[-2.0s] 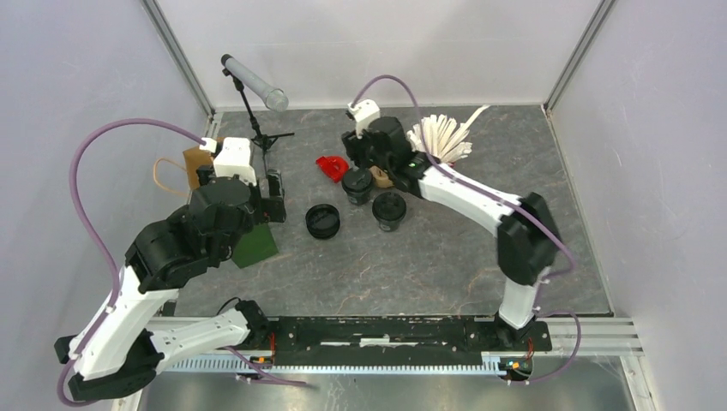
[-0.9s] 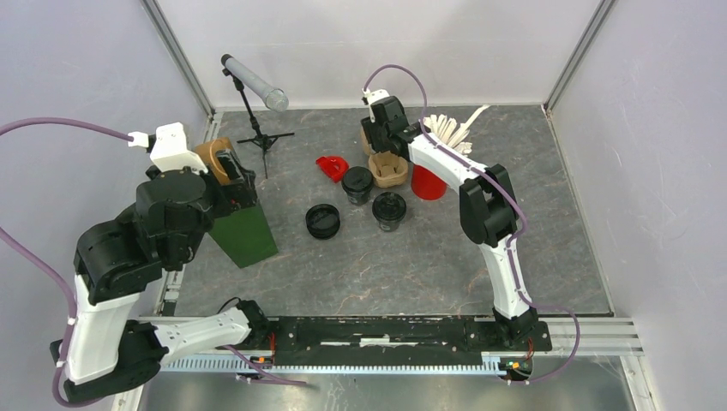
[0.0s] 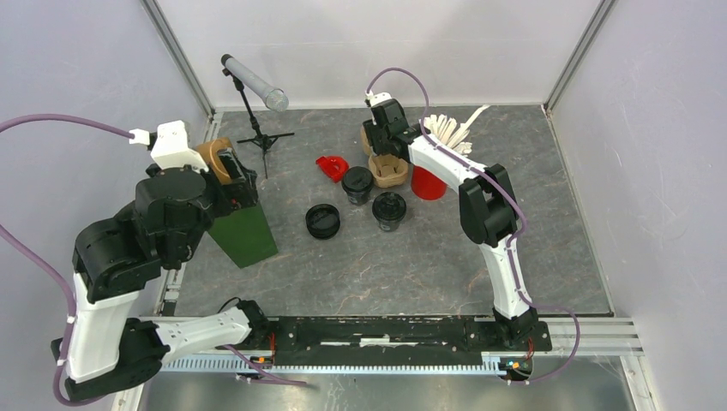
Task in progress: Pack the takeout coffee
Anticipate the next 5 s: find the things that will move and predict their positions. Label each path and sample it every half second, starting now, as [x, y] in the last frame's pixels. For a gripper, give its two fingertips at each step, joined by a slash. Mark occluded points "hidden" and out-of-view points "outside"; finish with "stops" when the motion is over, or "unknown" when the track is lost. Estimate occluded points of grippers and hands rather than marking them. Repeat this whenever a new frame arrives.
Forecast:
brown pulp cup carrier: [385, 154] [385, 154] [384, 150] [382, 150] [380, 150] [379, 150] [379, 150] [378, 148] [377, 142] [382, 84] [408, 92]
robot's left gripper: [214, 180]/[255, 171] [222, 180]/[263, 173] [231, 183]/[272, 178] [237, 185]/[277, 180] [236, 185]/[277, 180] [236, 185]/[277, 180] [234, 187]/[275, 182] [233, 187]/[274, 182] [235, 188]/[276, 184] [235, 186]/[273, 180] [219, 184]/[257, 170]
robot's right gripper: [377, 147]/[390, 142] [380, 149]/[389, 146] [380, 144]/[389, 141] [378, 137]/[385, 136] [376, 135]/[389, 133] [375, 141]/[388, 138] [373, 146]/[385, 143] [375, 145]/[383, 143] [373, 137]/[382, 136] [376, 88]/[386, 87] [407, 96]/[418, 94]

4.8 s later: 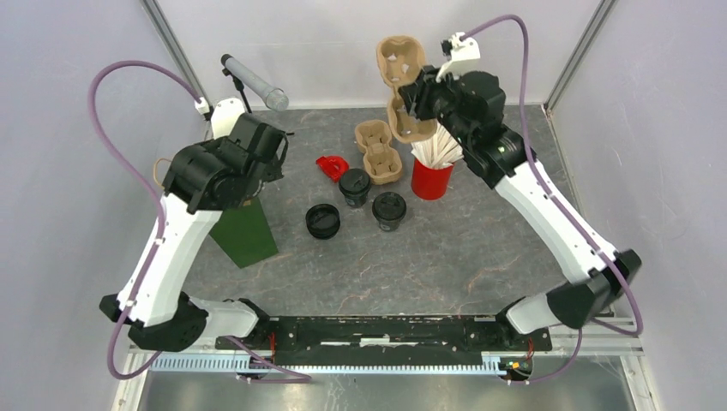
green paper bag: [235, 209] [235, 209] [237, 208] [249, 207] [267, 230] [300, 226] [338, 229] [379, 249] [388, 251] stops
brown pulp cup carrier: [406, 89] [415, 101] [423, 107] [433, 106] [441, 106] [453, 101] [465, 98] [470, 106] [451, 179] [432, 237] [432, 240]
robot's left gripper: [226, 178]/[262, 166] [224, 200]/[254, 188] [245, 191]/[245, 191] [233, 194]/[233, 194] [262, 211]/[262, 211] [290, 218]/[290, 218] [319, 225]/[319, 225] [350, 248]/[350, 248] [356, 246]/[356, 248] [338, 220]/[348, 261] [326, 191]/[356, 204]
robot's right gripper: [402, 87]/[414, 85] [413, 101]/[425, 99] [420, 105]/[432, 102] [428, 102]/[441, 100] [434, 104]/[448, 102] [442, 98]/[457, 96] [458, 95]/[474, 93] [469, 98]/[485, 96] [473, 100]/[490, 98] [449, 167]/[467, 163] [452, 214]/[471, 215]

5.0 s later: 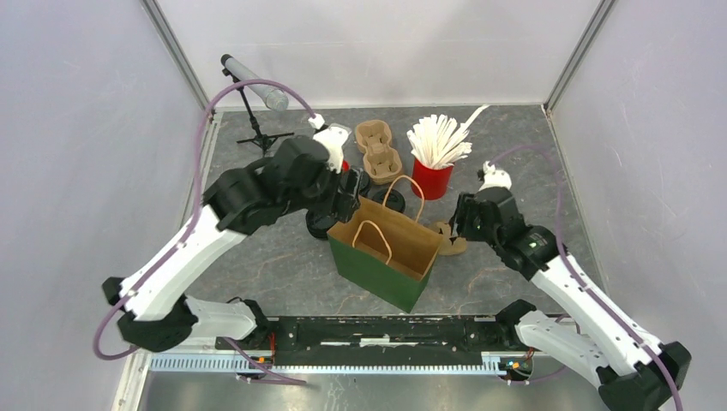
green paper bag: [386, 250] [386, 250] [374, 250] [362, 248] [358, 248] [351, 246] [346, 244] [342, 242] stops
robot's left gripper: [327, 191]/[357, 203] [330, 208]/[355, 219] [329, 222]/[329, 222] [302, 233]/[302, 233] [295, 237]/[295, 237] [278, 212]/[314, 220] [254, 198]/[291, 205] [262, 195]/[299, 202] [262, 195]/[299, 202] [263, 192]/[300, 198] [286, 178]/[319, 186]
robot's right gripper: [451, 220]/[470, 221] [451, 231]/[465, 234] [444, 221]/[465, 220] [434, 231]/[450, 212] [425, 253]/[425, 223] [431, 252]/[424, 222] [421, 250]/[415, 220] [416, 253]/[411, 223] [415, 255]/[411, 228] [417, 251]/[414, 228] [426, 240]/[426, 215]

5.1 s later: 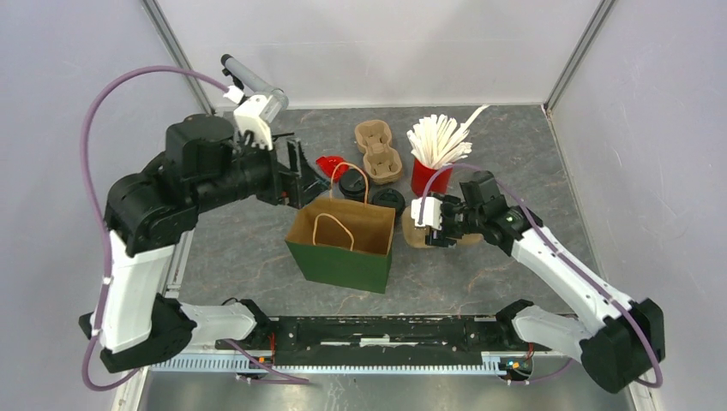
green paper bag: [341, 242] [341, 242] [341, 242] [341, 242] [341, 242] [341, 242] [330, 242] [321, 241] stops
brown pulp cup carrier: [442, 228] [450, 207] [453, 194] [456, 185] [440, 182] [403, 175] [351, 189] [344, 187] [308, 191] [291, 212] [307, 215]
robot's left gripper: [300, 176]/[330, 183] [359, 156]/[382, 160] [409, 157]/[429, 159] [429, 173]/[440, 174] [437, 173]/[437, 173] [411, 155]/[411, 155] [336, 185]/[336, 185] [337, 174]/[337, 174] [300, 180]/[300, 180] [285, 199]/[285, 199] [313, 199]/[313, 199]
robot's right gripper: [428, 237]/[429, 211] [436, 217]/[443, 189] [444, 204]/[456, 174] [442, 202]/[456, 170] [439, 205]/[458, 165] [456, 209]/[486, 167] [436, 180]/[462, 159] [423, 182]/[444, 169] [375, 196]/[393, 188] [356, 203]/[369, 199] [362, 205]/[374, 202]

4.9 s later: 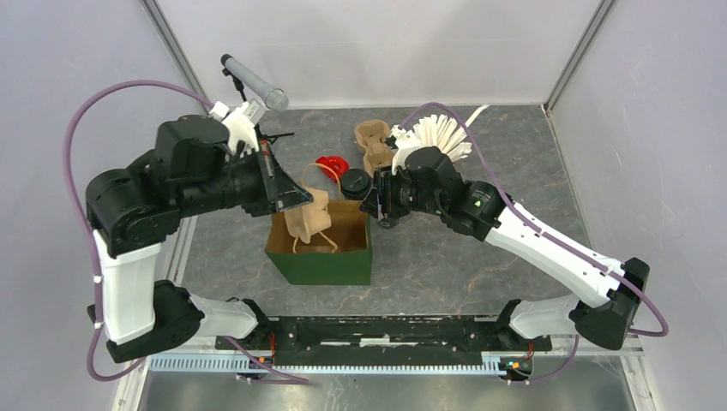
brown pulp cup carrier: [307, 215] [308, 217] [310, 216] [311, 215] [311, 216] [311, 216] [312, 216] [309, 219] [306, 223] [306, 230] [304, 232]
robot's left gripper: [311, 198]/[311, 198] [317, 203]/[317, 203] [321, 201]/[321, 201] [323, 199]/[323, 199] [324, 201]/[324, 201] [325, 201]/[325, 201] [326, 200]/[326, 200] [330, 206]/[330, 206] [336, 212]/[336, 212] [337, 218]/[337, 218] [344, 202]/[344, 202]
robot's right gripper: [361, 205]/[374, 201] [360, 206]/[378, 196] [354, 225]/[368, 200] [328, 294]/[332, 256] [316, 272]/[325, 238] [308, 271]/[314, 246] [315, 263]/[315, 263] [322, 279]/[322, 279] [324, 278]/[324, 278] [331, 279]/[331, 279] [328, 271]/[328, 271]

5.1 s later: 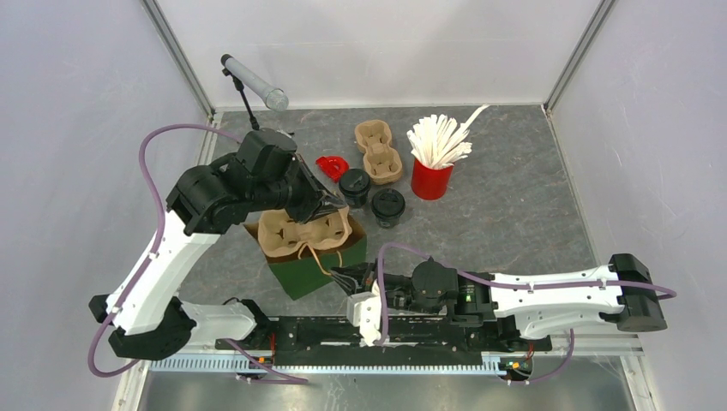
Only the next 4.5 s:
green paper bag: [308, 248] [308, 248] [292, 251] [299, 245] [303, 236] [305, 238] [307, 239] [322, 243] [349, 249] [356, 249]
brown pulp cup carrier: [303, 232] [305, 227] [290, 240] [305, 241] hidden hidden hidden hidden [348, 257] [351, 258]
robot's left gripper: [343, 204]/[343, 204] [334, 189]/[334, 189] [323, 206]/[327, 195] [316, 194]/[326, 172] [269, 209]/[291, 193] [254, 227]/[277, 212] [256, 230]/[282, 216] [271, 227]/[298, 214] [281, 271]/[308, 260] [305, 263]/[308, 262]
robot's right gripper: [328, 271]/[328, 271] [328, 269]/[328, 269] [328, 267]/[328, 266] [326, 259]/[326, 259] [321, 251]/[327, 232] [329, 177]/[346, 164] [330, 194]/[337, 188] [366, 204]/[366, 204] [389, 218]/[389, 218] [388, 226]/[394, 221]

